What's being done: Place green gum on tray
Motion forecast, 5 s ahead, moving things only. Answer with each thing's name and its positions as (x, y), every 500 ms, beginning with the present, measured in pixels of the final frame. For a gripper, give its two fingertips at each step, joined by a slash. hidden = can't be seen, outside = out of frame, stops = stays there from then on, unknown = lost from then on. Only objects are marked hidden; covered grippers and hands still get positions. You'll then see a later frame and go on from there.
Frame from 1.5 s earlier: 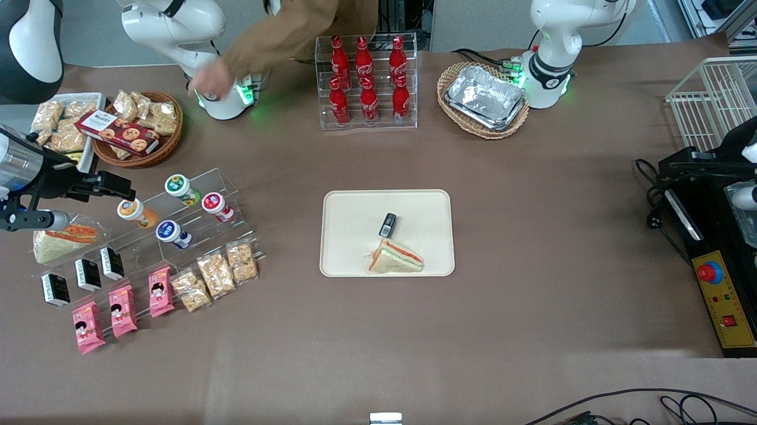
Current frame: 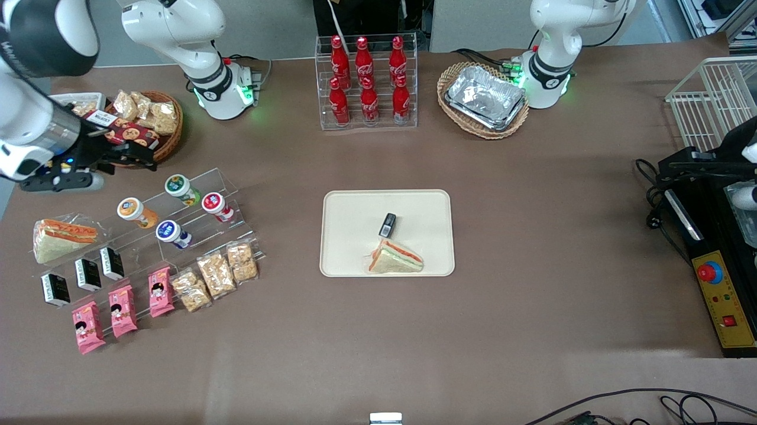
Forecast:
green-lidded gum bottle: (181, 188) (181, 188) (181, 188) (180, 188) (174, 186) (186, 176) (221, 176) (280, 186) (338, 195) (342, 199) (340, 202)
gripper: (117, 171)/(155, 167) (151, 179)/(185, 176) (163, 187)/(195, 184) (175, 189)/(195, 186) (156, 181)/(177, 177) (135, 169)/(158, 163) (228, 153)/(252, 150) (307, 177)/(329, 175) (336, 190)/(355, 188) (330, 197)/(348, 196) (331, 202)/(349, 200)

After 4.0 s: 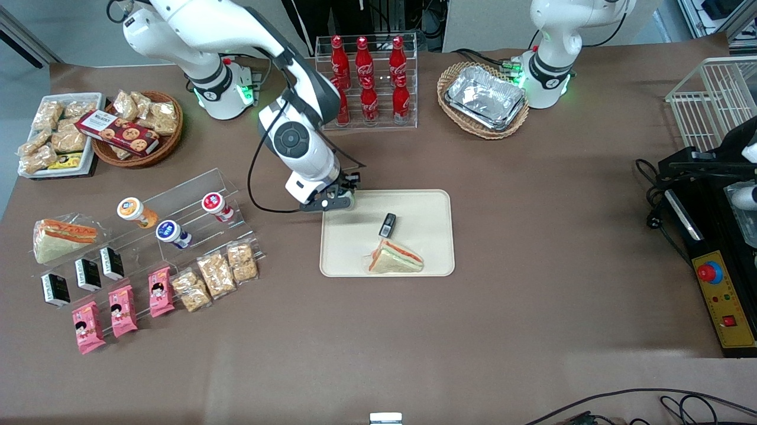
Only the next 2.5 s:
gripper: (336, 192)/(354, 190) (330, 197)/(348, 196) (331, 202)/(350, 200) (312, 208)/(342, 207) (235, 207)/(268, 205) (159, 195)/(194, 191)

